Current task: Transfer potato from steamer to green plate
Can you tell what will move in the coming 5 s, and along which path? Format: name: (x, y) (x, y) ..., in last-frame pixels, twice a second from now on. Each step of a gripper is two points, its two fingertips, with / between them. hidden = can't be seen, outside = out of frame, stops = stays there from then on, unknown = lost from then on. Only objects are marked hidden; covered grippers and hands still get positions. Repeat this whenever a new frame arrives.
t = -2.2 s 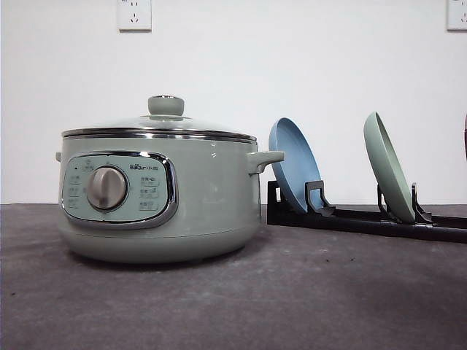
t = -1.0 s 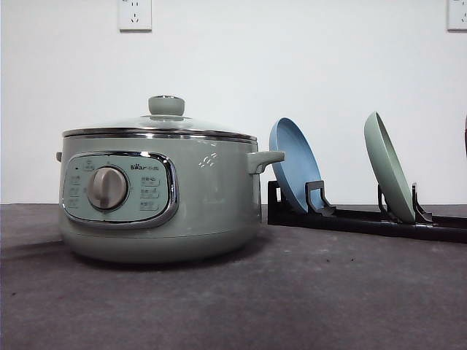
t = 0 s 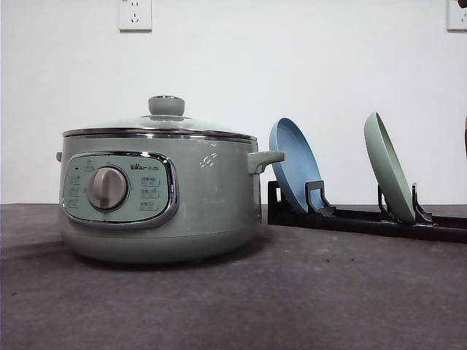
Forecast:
green plate: (389, 167) (389, 167) (389, 167) (389, 167) (389, 167) (388, 167) (386, 110) (421, 41) (449, 32) (454, 52) (433, 174)
right gripper: (422, 0)/(460, 5) (388, 0)/(430, 11) (364, 51)/(408, 73) (351, 102)/(390, 127) (358, 116)/(380, 125) (363, 120)/(375, 119) (364, 59)/(376, 55) outside outside outside (412, 139)/(425, 131)

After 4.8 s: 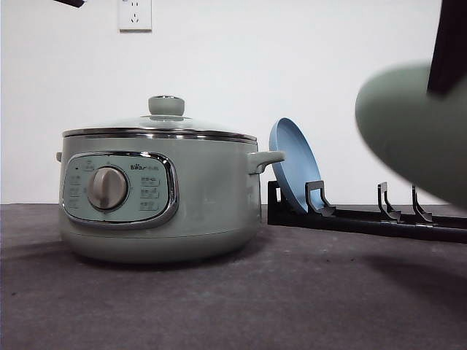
green plate: (445, 139) (416, 227) (406, 276) (405, 286) stops
left gripper: (81, 5)/(119, 0) (81, 6)/(119, 0) (80, 7)/(118, 0) (79, 8)/(117, 0) (77, 10)/(116, 0) (76, 11)/(115, 0) (75, 12)/(114, 0) (75, 12)/(114, 0) outside outside (143, 101)/(199, 88)
right gripper: (436, 96)/(449, 89) (374, 205)/(389, 193) (355, 288)/(371, 271) (313, 308)/(374, 274) (274, 90)/(356, 127) outside outside outside outside outside outside

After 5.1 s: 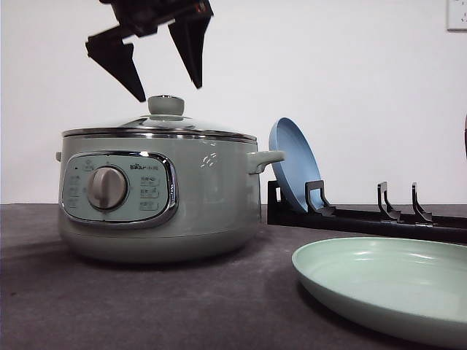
glass steamer lid with knob: (161, 125) (161, 125) (161, 125) (161, 124) (161, 117) (151, 93) (81, 99) (10, 104) (8, 105) stops
left gripper: (143, 101)/(199, 88) (146, 112)/(200, 100) (148, 111)/(194, 103) (151, 109)/(184, 108) (150, 100)/(184, 99) (140, 72)/(174, 70) (70, 78)/(104, 77) (0, 85)/(34, 85) stops
right gripper: outside outside outside outside outside outside outside (343, 0)/(400, 3) (207, 4)/(262, 55) (156, 87)/(204, 113) (145, 144)/(185, 157)

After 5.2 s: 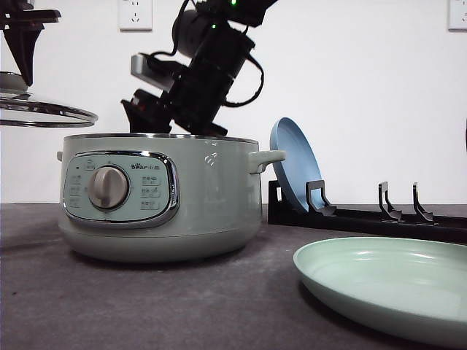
glass steamer lid with knob: (7, 106) (7, 106) (7, 106) (7, 106) (8, 106) (8, 106) (9, 106) (9, 106) (12, 106) (26, 105) (90, 101)
orange-brown potato: hidden hidden (194, 97) (321, 33) (431, 62) (422, 191) (414, 267) stops
left gripper: (0, 86)/(30, 86) (0, 86)/(30, 86) (0, 86)/(30, 86) (0, 86)/(31, 86) (0, 86)/(32, 86) (0, 86)/(33, 86) (0, 86)/(33, 86) (0, 86)/(33, 86) (1, 86)/(36, 86) (16, 84)/(52, 85) (81, 79)/(115, 80)
right gripper: (141, 166)/(177, 175) (148, 151)/(179, 153) (175, 100)/(205, 96) (301, 32)/(339, 30) (407, 69)/(453, 58) (394, 198)/(443, 185) (384, 265)/(440, 256) (382, 151)/(444, 162) outside outside outside

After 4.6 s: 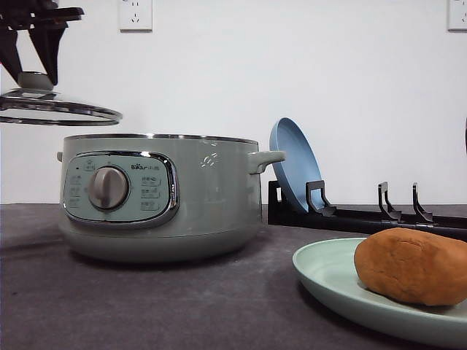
glass steamer lid with knob: (30, 104) (105, 100) (143, 96) (154, 106) (162, 113) (167, 118) (169, 121) (162, 122) stops
left gripper: (20, 84)/(55, 85) (96, 78)/(130, 79) (134, 74)/(168, 74) (144, 85)/(179, 85) (151, 92)/(186, 91) (157, 99)/(191, 99) (159, 104)/(192, 103) (151, 105)/(186, 105) stops

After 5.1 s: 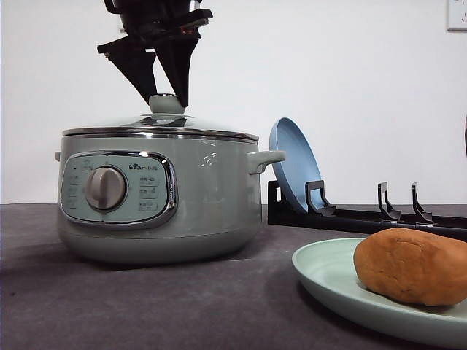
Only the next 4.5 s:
left gripper: (152, 107)/(186, 107) (151, 100)/(205, 88) (127, 42)/(183, 22) outside outside outside outside outside outside outside

